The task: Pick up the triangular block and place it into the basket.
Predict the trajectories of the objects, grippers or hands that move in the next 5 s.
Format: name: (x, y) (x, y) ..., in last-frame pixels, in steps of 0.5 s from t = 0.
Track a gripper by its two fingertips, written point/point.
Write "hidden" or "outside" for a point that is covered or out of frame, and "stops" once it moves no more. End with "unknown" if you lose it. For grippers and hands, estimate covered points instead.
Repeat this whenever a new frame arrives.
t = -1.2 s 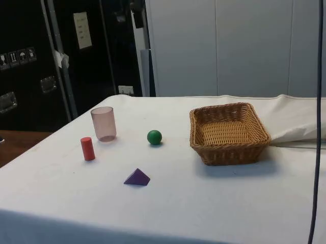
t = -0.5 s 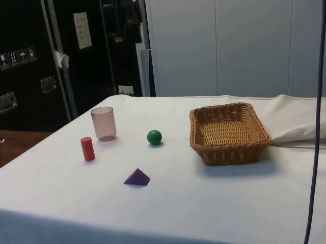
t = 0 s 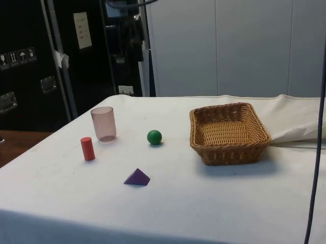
purple triangular block: (138, 178) (138, 178) (138, 178) (138, 178) (138, 178) (138, 178) (138, 178) (138, 175) (133, 163) (130, 149) (139, 135)
black robot gripper: (122, 79)/(139, 61) (123, 97)/(140, 81) (124, 117)/(139, 102) (125, 141)/(140, 124) (126, 156)/(142, 139) (128, 171)/(144, 153) (130, 181)/(144, 164) (134, 180)/(140, 171) (129, 168)/(136, 159) (126, 153)/(133, 145) (135, 139)/(142, 132)

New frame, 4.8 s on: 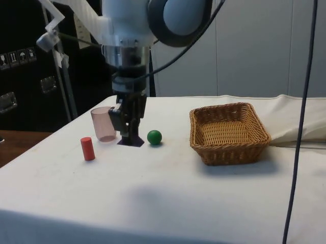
purple triangular block: (131, 139) (151, 128) (174, 120) (193, 116) (208, 115) (221, 114) (228, 113) (225, 122) (222, 126) (219, 128) (217, 136)
black robot gripper: (127, 144)/(134, 136) (148, 132)/(153, 125) (171, 124)/(176, 117) (191, 120)/(195, 113) (207, 119)/(210, 112) (220, 118)/(222, 111) (227, 117)/(229, 110) (223, 126)/(226, 119) (221, 130)/(225, 120) (218, 126)/(225, 112) (215, 114)/(223, 101)

